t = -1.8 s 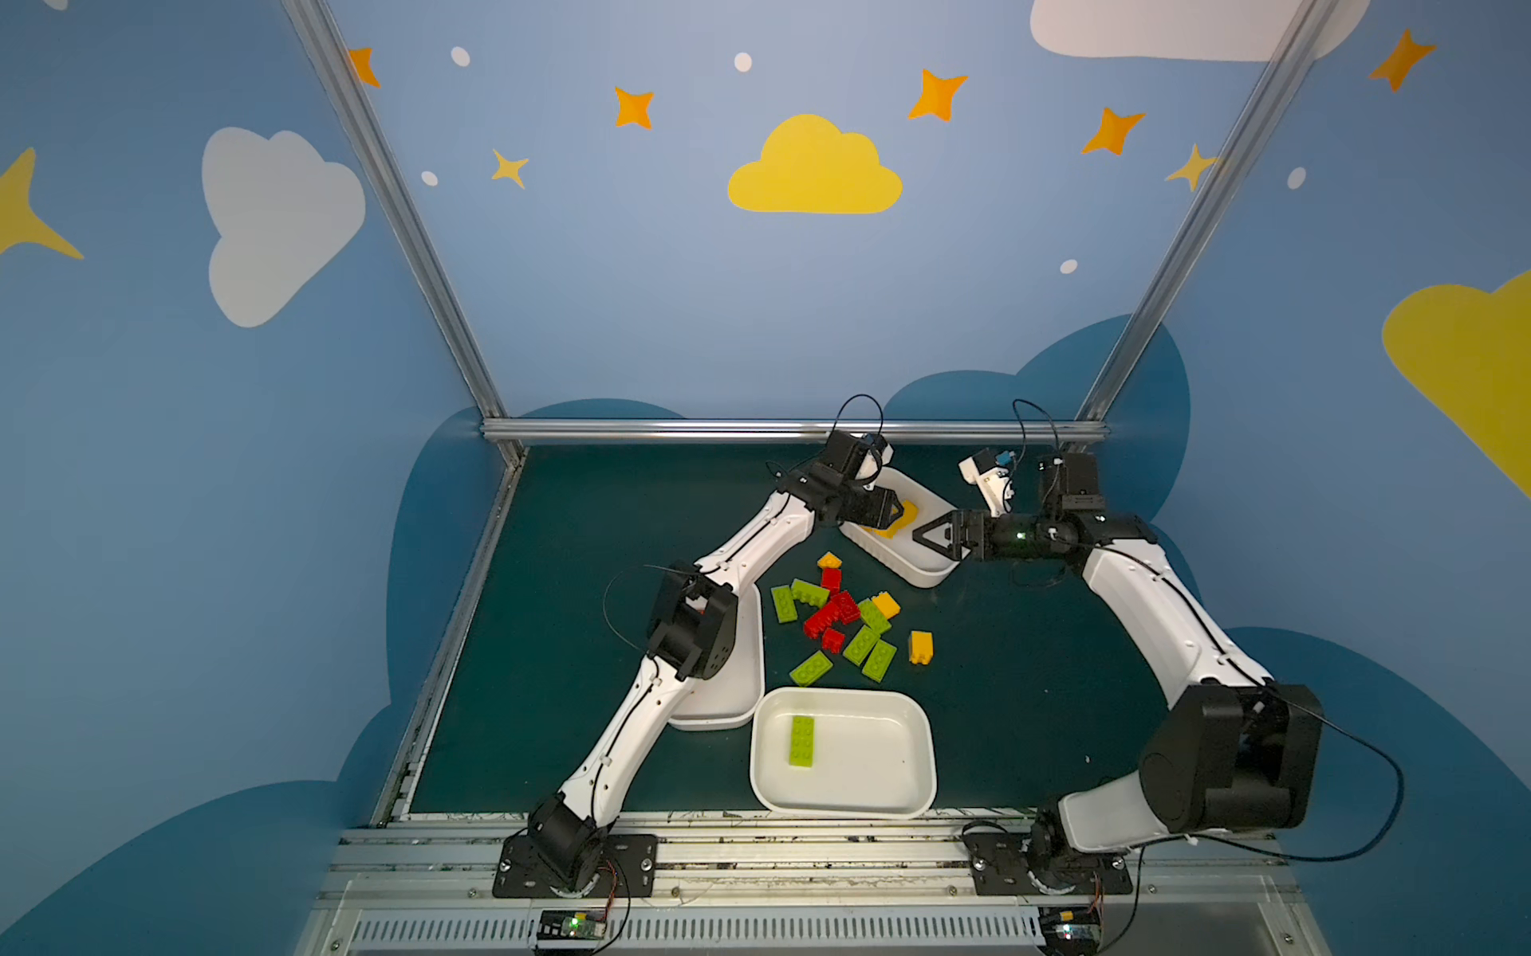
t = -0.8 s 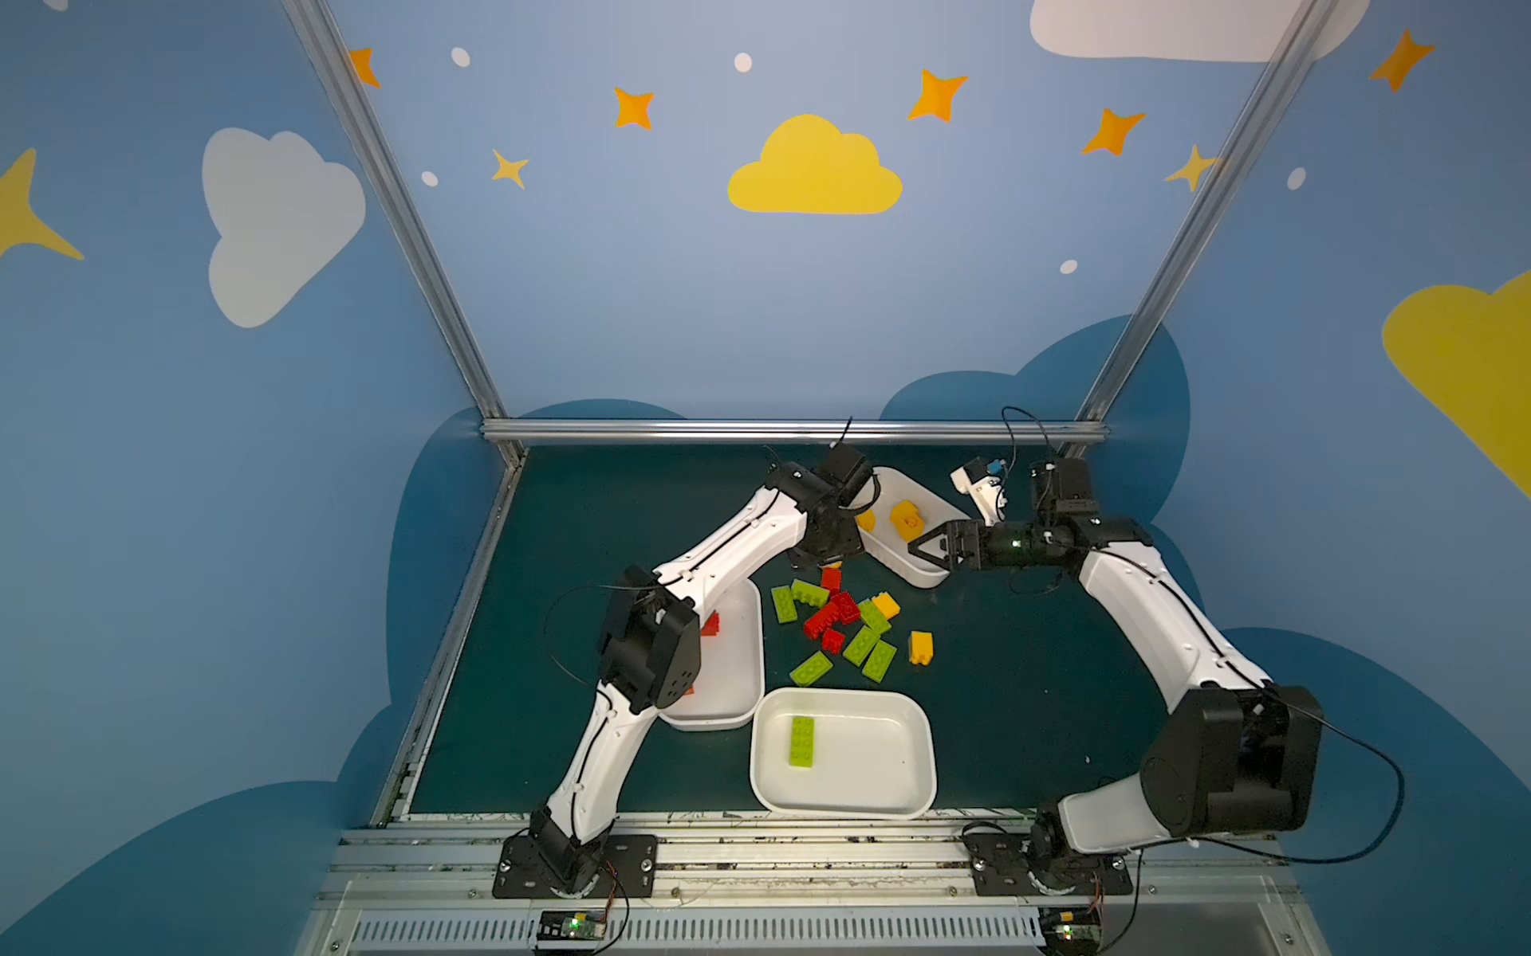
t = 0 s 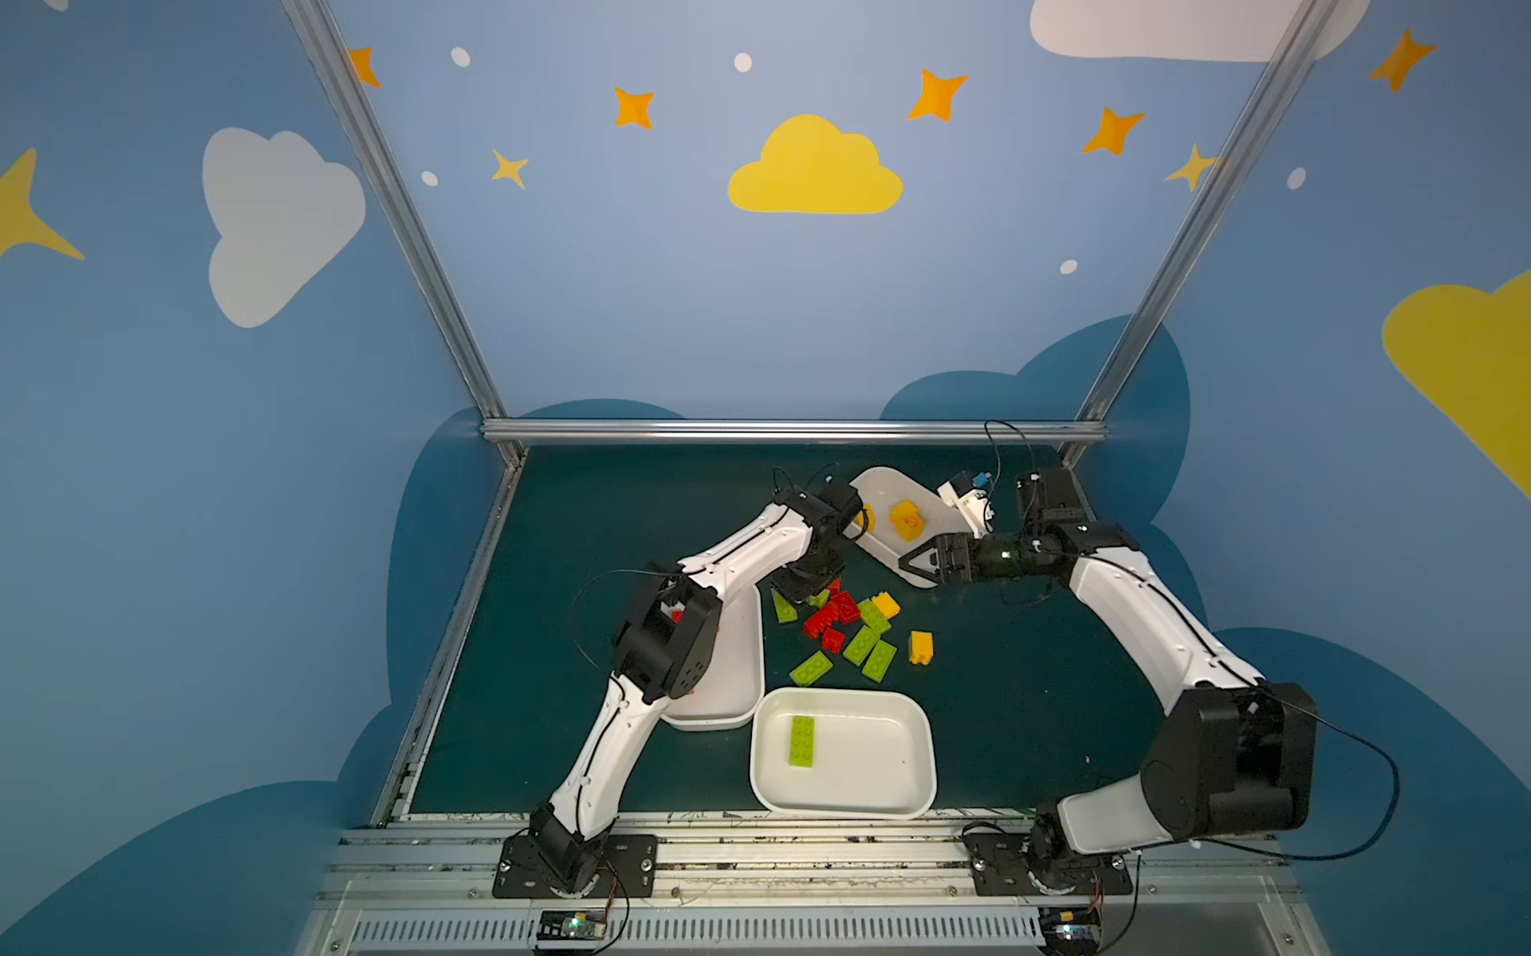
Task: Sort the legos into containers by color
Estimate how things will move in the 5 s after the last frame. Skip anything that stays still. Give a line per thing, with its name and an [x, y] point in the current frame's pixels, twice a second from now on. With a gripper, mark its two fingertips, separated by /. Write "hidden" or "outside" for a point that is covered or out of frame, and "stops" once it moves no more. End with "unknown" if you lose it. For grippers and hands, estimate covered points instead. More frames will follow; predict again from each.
long green lego brick: [809, 593] [809, 593] [809, 596] [810, 597] [811, 589] [811, 595] [800, 660] [786, 738] [780, 750] stops
left gripper: [799, 600]/[828, 588] [799, 600]/[825, 588] [790, 609]/[818, 592] [796, 609]/[816, 591] [801, 597]/[816, 582] [803, 600]/[819, 586] [793, 663]/[812, 654] [776, 734]/[801, 734] [789, 693]/[823, 691] [801, 602]/[835, 598] [777, 617]/[809, 607]

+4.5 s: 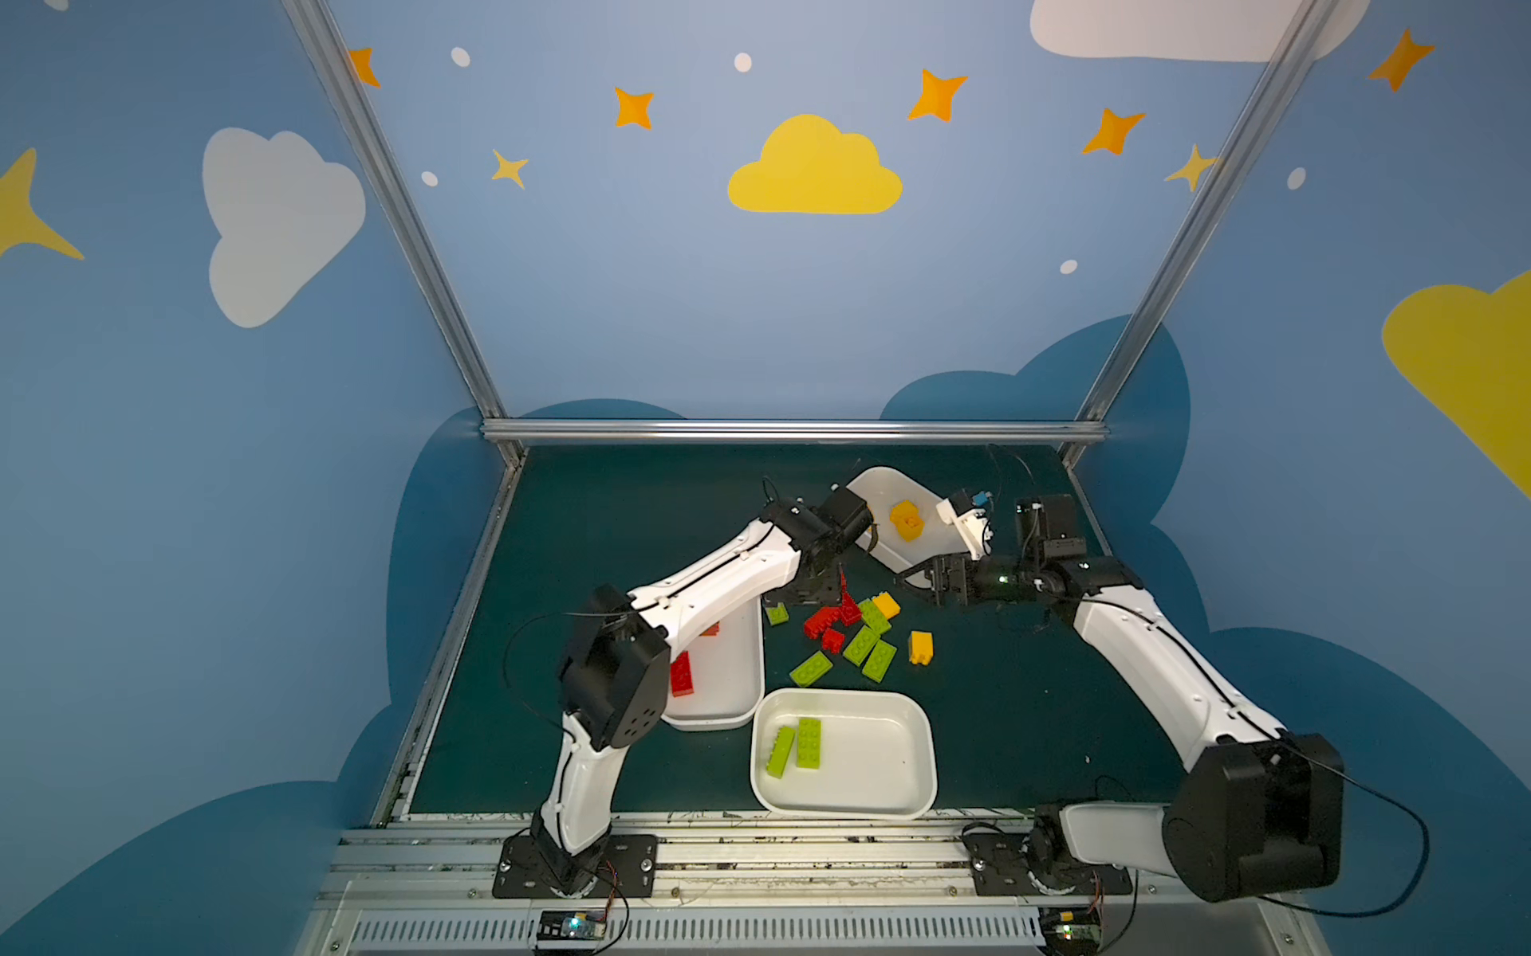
green lego brick: [775, 607] [775, 607] [775, 607] [775, 607] hidden hidden hidden [816, 758] [822, 775] stops
left gripper: [801, 602]/[835, 597] [777, 617]/[809, 607] [773, 618]/[803, 608] [773, 619]/[796, 609] [779, 616]/[793, 604] [795, 602]/[811, 590] [813, 607]/[829, 595] [819, 717]/[833, 703] [820, 767]/[837, 750] [831, 710]/[851, 691] [803, 637]/[819, 618]

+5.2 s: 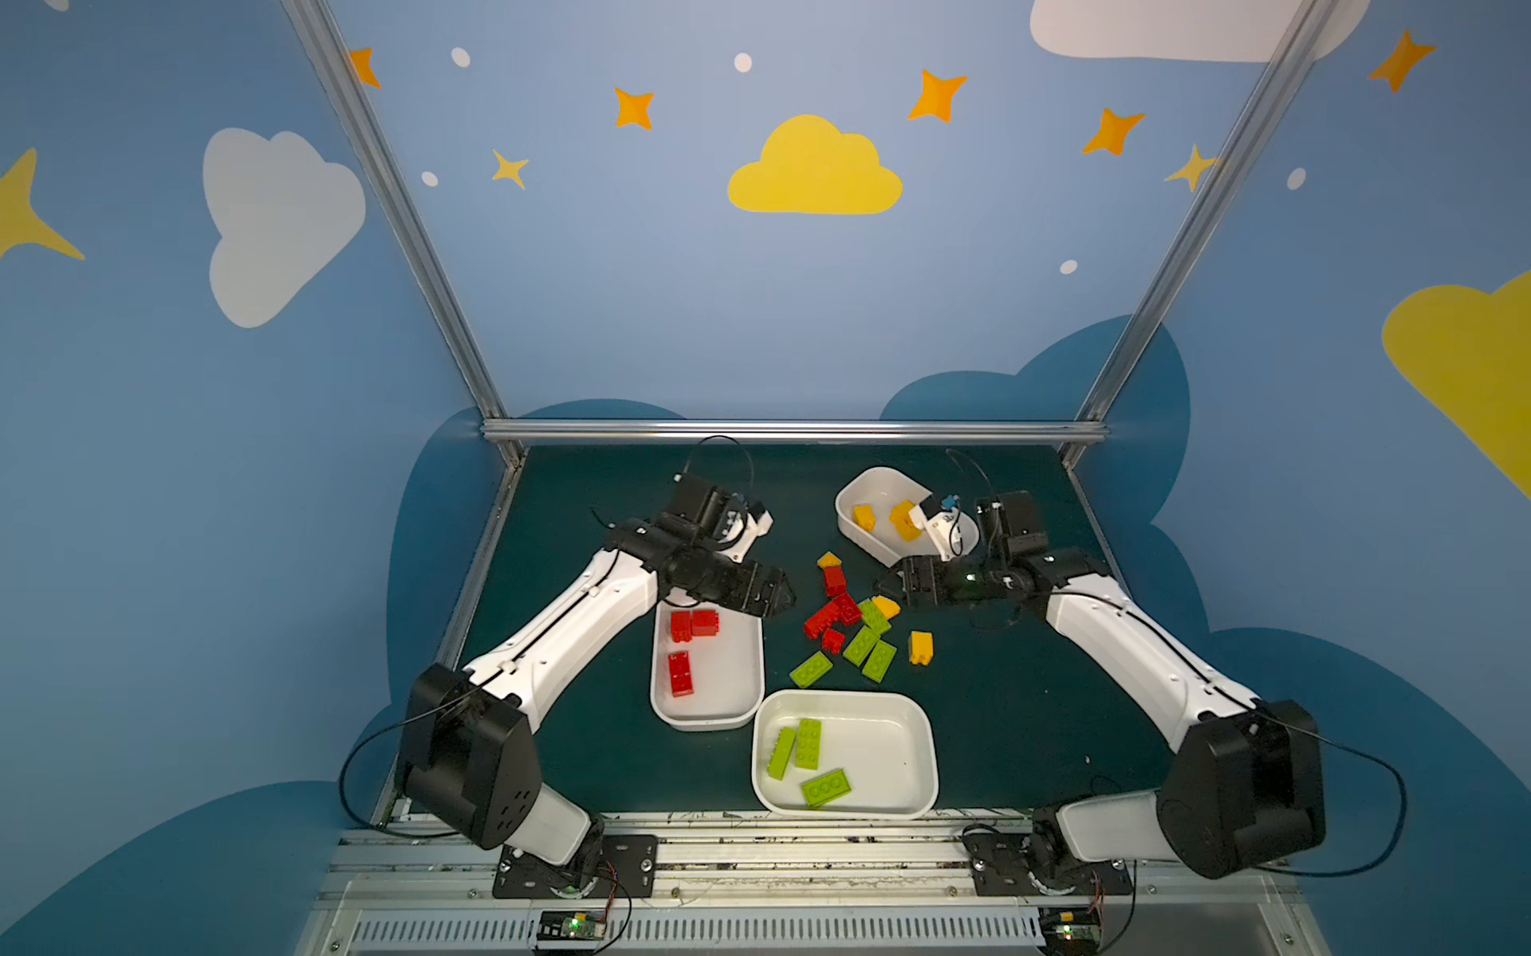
red lego brick: [835, 581] [835, 581] [835, 581] [837, 581] [794, 576] [730, 625] [710, 656] stops
left gripper: [780, 614]/[794, 595] [718, 581]/[730, 562] [706, 581]/[715, 559] [706, 583]/[715, 562] [694, 581]/[703, 559] [687, 583]/[696, 562] [683, 587]/[692, 566] [684, 590]/[694, 569] stops
right gripper: [873, 581]/[888, 597] [830, 569]/[844, 590] [820, 574]/[849, 578] [828, 583]/[847, 581] [785, 571]/[804, 576] [727, 609]/[749, 616] [719, 623]/[745, 630] [799, 580]/[823, 594] [816, 599]/[843, 617] [809, 605]/[834, 621] [798, 605]/[817, 616]

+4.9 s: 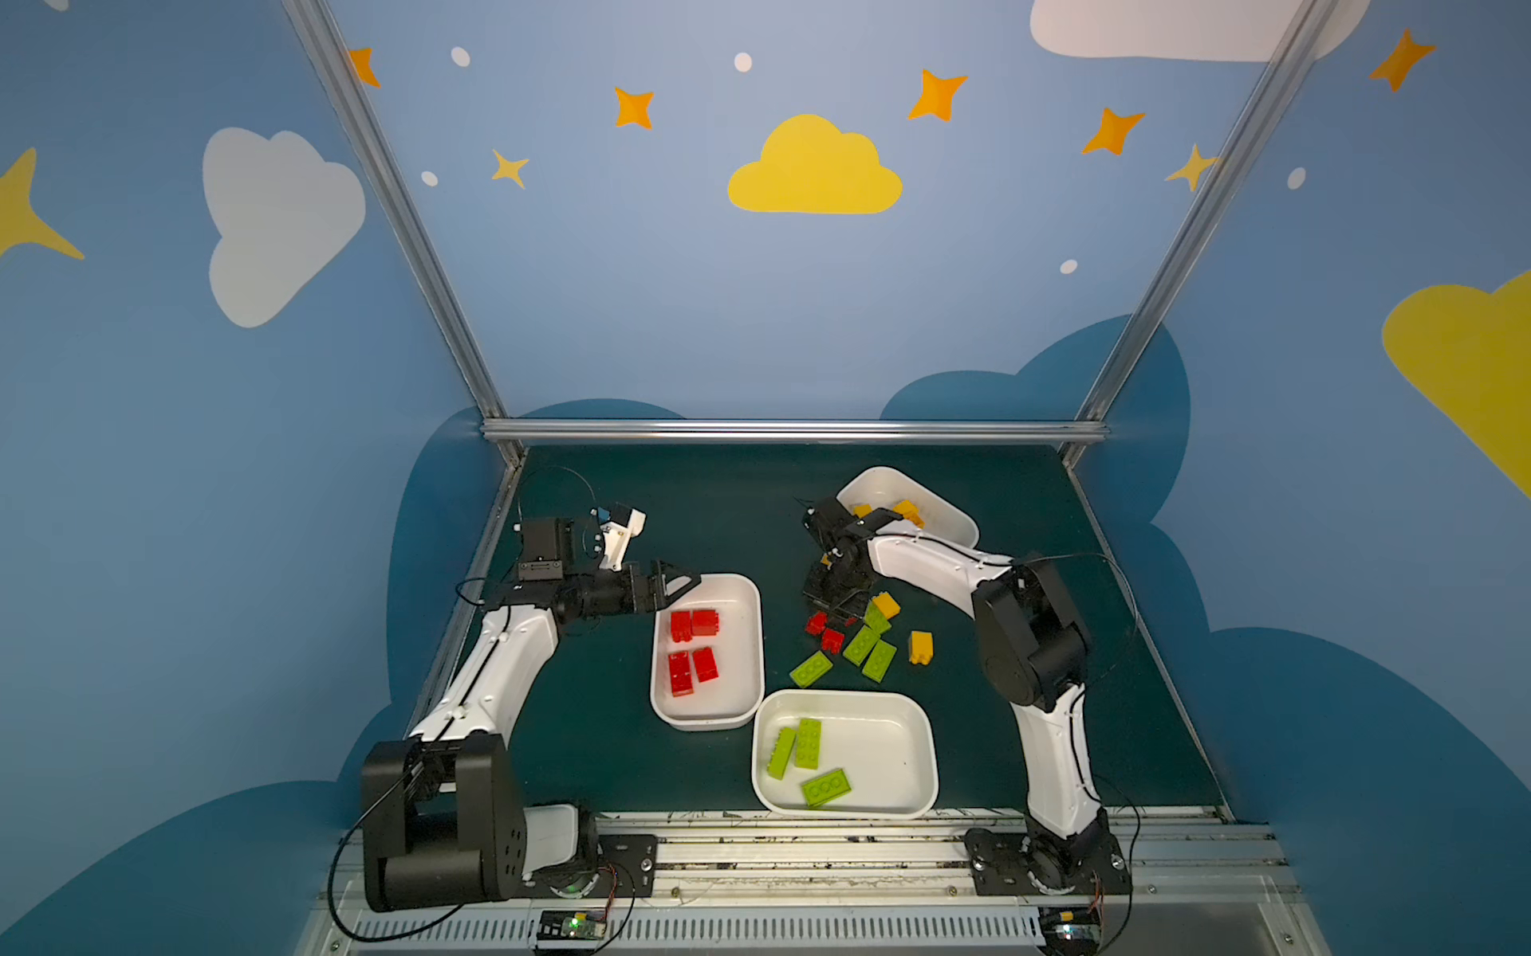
long red lego brick: [820, 617] [755, 602] [736, 610] stops
red lego brick: hidden [847, 609] [847, 609] [847, 609] [847, 609] [847, 609] [847, 605] [847, 605] [847, 603] [797, 588] [737, 636]
right gripper: [811, 607]/[830, 619] [748, 597]/[765, 604] [727, 603]/[746, 608] [719, 607]/[748, 612] [794, 598]/[825, 603] [828, 605]/[859, 603] [834, 607]/[859, 601] [837, 607]/[859, 598] [837, 607]/[857, 597] [792, 593]/[809, 583] [727, 636]/[746, 629]

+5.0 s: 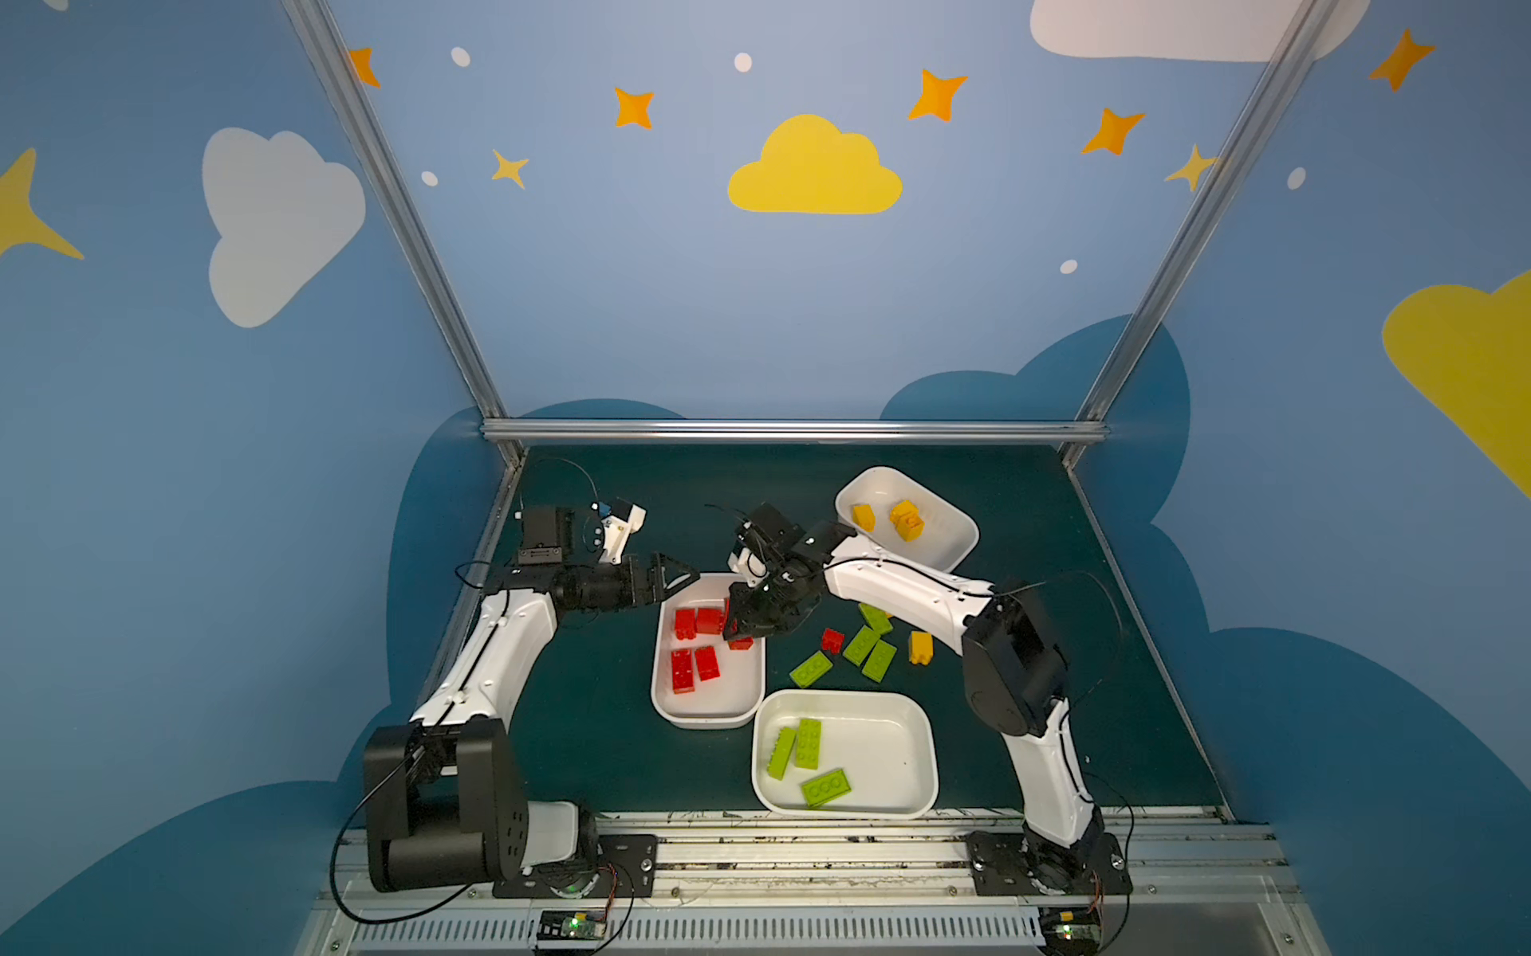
small red lego brick: [832, 641] [832, 641] [832, 641] [831, 639] [818, 628] [799, 625] [751, 655] [725, 681] stops
right gripper: [727, 636]/[746, 629] [711, 645]/[744, 641] [781, 633]/[810, 641] [819, 632]/[843, 646] [809, 621]/[828, 636] [792, 618]/[806, 634] [744, 646]/[758, 663] [727, 659]/[746, 676] [785, 673]/[810, 690] [807, 732]/[841, 743] [801, 694]/[840, 706]

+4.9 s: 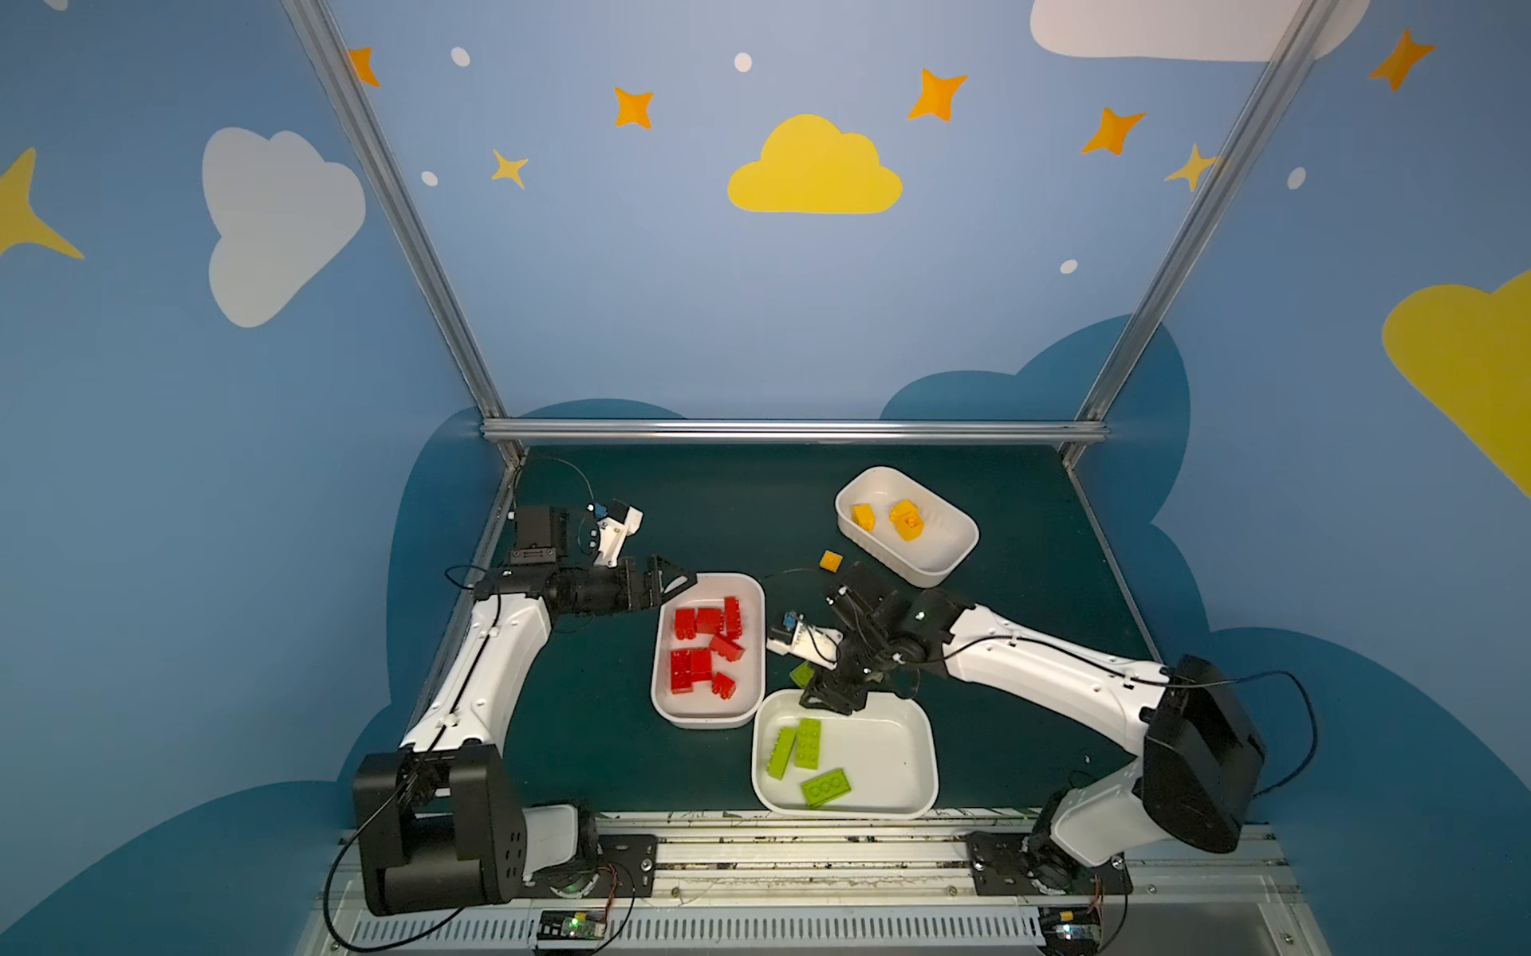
green lego brick: [811, 669] [811, 669] [811, 669] [814, 669] [821, 664] [823, 662] [823, 662] [823, 662] [823, 662] [818, 662] [820, 626]
right gripper: [801, 703]/[842, 715] [798, 657]/[831, 673] [797, 655]/[825, 672] [801, 656]/[827, 672] [809, 649]/[833, 663] [807, 647]/[835, 662] [806, 629]/[841, 647] [806, 631]/[846, 658] [808, 641]/[844, 663] [809, 650]/[830, 660] [811, 617]/[832, 626]

